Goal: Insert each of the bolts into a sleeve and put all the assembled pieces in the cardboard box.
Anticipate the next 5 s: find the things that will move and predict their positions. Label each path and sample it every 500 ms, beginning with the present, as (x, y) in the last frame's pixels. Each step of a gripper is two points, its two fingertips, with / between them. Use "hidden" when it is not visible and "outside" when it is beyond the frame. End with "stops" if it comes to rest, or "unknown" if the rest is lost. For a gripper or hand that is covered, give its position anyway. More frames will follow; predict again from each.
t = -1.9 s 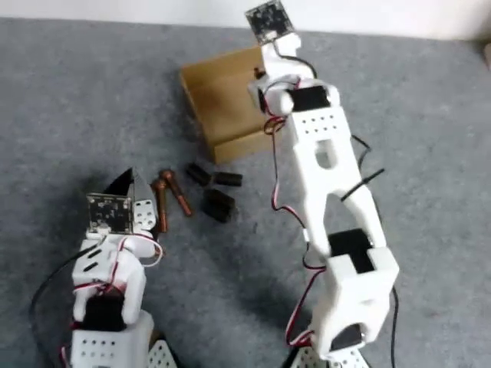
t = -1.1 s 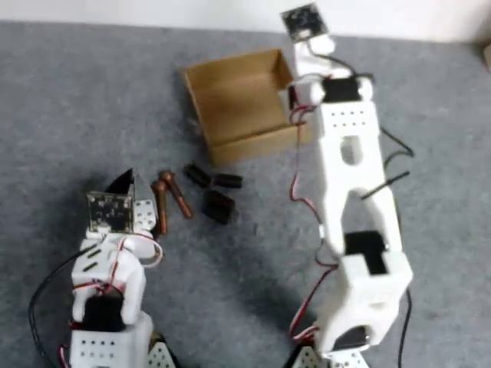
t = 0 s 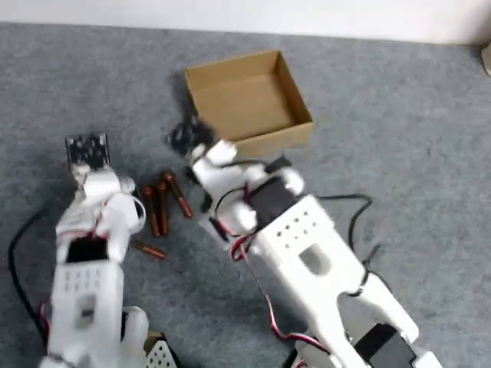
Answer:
black sleeve: hidden (228, 181) hidden hidden hidden hidden hidden (224, 191) stops
left gripper: (117, 181)/(127, 181) (109, 176)/(117, 175) (109, 176)/(117, 175) (109, 176)/(117, 175) (109, 176)/(117, 175) (109, 176)/(117, 175) (127, 182)/(137, 182) (150, 181)/(161, 181) (163, 183)/(177, 183) (165, 184)/(183, 184) (164, 184)/(178, 182)
right gripper: (204, 203)/(285, 159) (206, 223)/(263, 186) (202, 220)/(245, 192) (198, 217)/(227, 198) (195, 214)/(209, 204) (213, 209)/(226, 199) (228, 217)/(242, 207) (244, 215)/(260, 203) (251, 214)/(268, 201) stops

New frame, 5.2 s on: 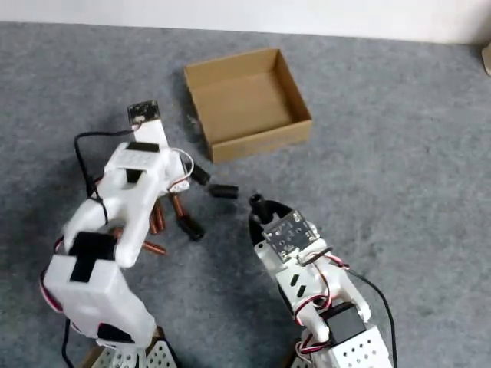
black sleeve: (260, 208) (260, 208) (260, 208) (257, 210) (252, 211) (255, 210) (258, 209) (257, 214) (254, 220) (254, 214) (253, 208)
black sleeve: (192, 228) (194, 231) (199, 235) (200, 235) hidden hidden hidden hidden hidden hidden hidden
copper bolt: (173, 194) (179, 201) (186, 201) (180, 170) (218, 166) (231, 175) (234, 183) (236, 185) (235, 186) (230, 183) (225, 180)
left gripper: (163, 184)/(176, 182) (173, 192)/(184, 192) (181, 188)/(191, 188) (175, 167)/(187, 163) (212, 169)/(226, 165) (224, 176)/(239, 173) (227, 181)/(242, 179) (229, 184)/(244, 181) (228, 184)/(242, 181) (224, 181)/(238, 178) (219, 179)/(234, 175)
right gripper: (251, 214)/(268, 201) (251, 214)/(268, 201) (251, 214)/(268, 201) (247, 216)/(264, 202) (242, 216)/(259, 202) (244, 215)/(261, 200) (248, 214)/(264, 199) (246, 220)/(262, 205) (242, 226)/(259, 211) (242, 219)/(259, 205) (242, 213)/(259, 199)

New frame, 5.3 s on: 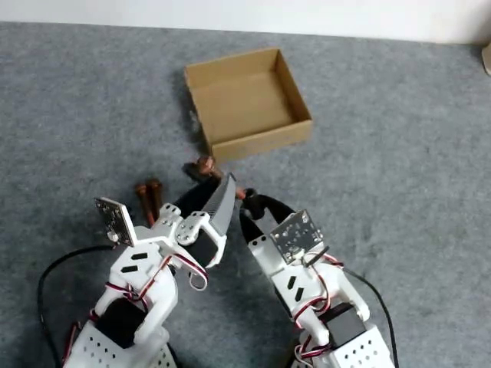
black sleeve: (253, 204) (252, 207) (251, 210) hidden hidden (250, 214) (255, 205) (263, 176) hidden hidden (254, 100)
copper bolt: (222, 179) (227, 183) (233, 188) (249, 214) (250, 216) (251, 216) (255, 206) (264, 176) hidden hidden (262, 105)
left gripper: (216, 177)/(231, 173) (220, 184)/(236, 180) (223, 190)/(242, 187) (226, 197)/(263, 201) (218, 195)/(261, 193) (194, 181)/(227, 177) (170, 171)/(177, 169) (163, 166)/(170, 162) stops
right gripper: (242, 209)/(259, 195) (240, 213)/(258, 197) (239, 216)/(256, 199) (239, 219)/(255, 202) (238, 218)/(255, 202) (238, 217)/(255, 201) (242, 208)/(260, 193) (252, 162)/(269, 148) (261, 96)/(286, 84) (262, 124)/(343, 91) (264, 152)/(399, 98)

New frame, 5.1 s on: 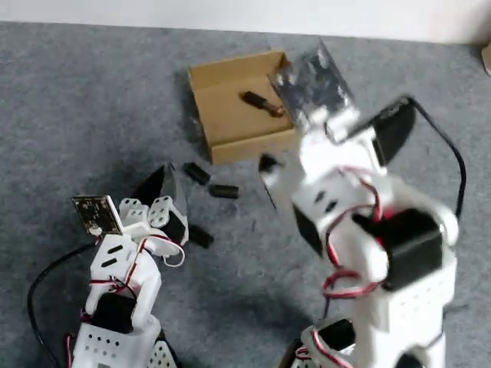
left gripper: (163, 166)/(170, 162) (160, 164)/(166, 161) (147, 167)/(154, 163) (133, 170)/(139, 166) (119, 173)/(125, 169) (119, 173)/(125, 169) (119, 173)/(125, 169) (118, 173)/(124, 169) (116, 173)/(122, 169) (113, 173)/(119, 169) (108, 170)/(114, 166)
right gripper: (264, 157)/(410, 100) (257, 216)/(357, 156) (243, 219)/(328, 157) (228, 207)/(304, 144) (213, 195)/(280, 131) (214, 196)/(279, 131) (217, 186)/(257, 147) (218, 178)/(233, 167) (214, 187)/(229, 176) (208, 194)/(223, 184) (192, 192)/(207, 182)

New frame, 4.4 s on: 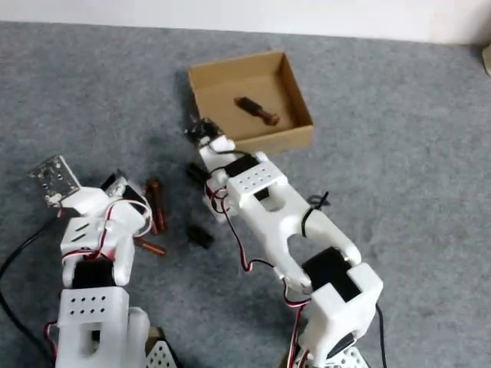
left gripper: (114, 173)/(120, 169) (109, 171)/(115, 167) (108, 170)/(114, 166) (108, 168)/(115, 164) (108, 165)/(115, 162) (114, 168)/(123, 165) (132, 181)/(144, 178) (149, 193)/(165, 191) (152, 194)/(166, 192) (154, 194)/(168, 192) (157, 195)/(169, 193)
right gripper: (211, 195)/(226, 184) (195, 193)/(210, 182) (192, 193)/(208, 182) (210, 193)/(226, 183) (233, 192)/(249, 183) (248, 196)/(266, 187) (254, 206)/(272, 196) (259, 217)/(278, 205) stops

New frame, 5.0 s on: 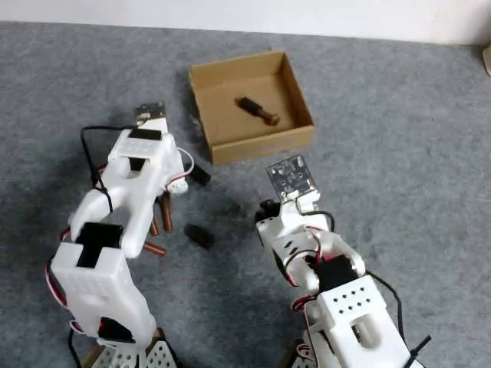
black sleeve: (270, 209) (259, 213) (248, 216) (236, 225) (233, 229) (233, 229) hidden hidden (236, 223) hidden (261, 220)
copper bolt: (166, 207) (158, 190) (150, 174) (172, 174) (202, 190) (210, 195) (220, 203) (230, 211) (236, 220) (246, 224) (259, 221)
left gripper: (157, 195)/(169, 193) (149, 181)/(161, 177) (140, 168)/(153, 160) (162, 166)/(176, 159) (193, 180)/(207, 174) (200, 185)/(215, 179) (210, 193)/(226, 188) (221, 202)/(237, 198) (224, 207)/(262, 211) (211, 206)/(262, 214) (153, 180)/(187, 178)
right gripper: (259, 215)/(277, 203) (248, 217)/(265, 205) (237, 219)/(254, 206) (224, 227)/(241, 212) (220, 232)/(238, 215) (221, 232)/(238, 215) (224, 231)/(241, 214) (227, 230)/(244, 213) (228, 230)/(245, 213) (236, 229)/(254, 211) (245, 220)/(264, 205)

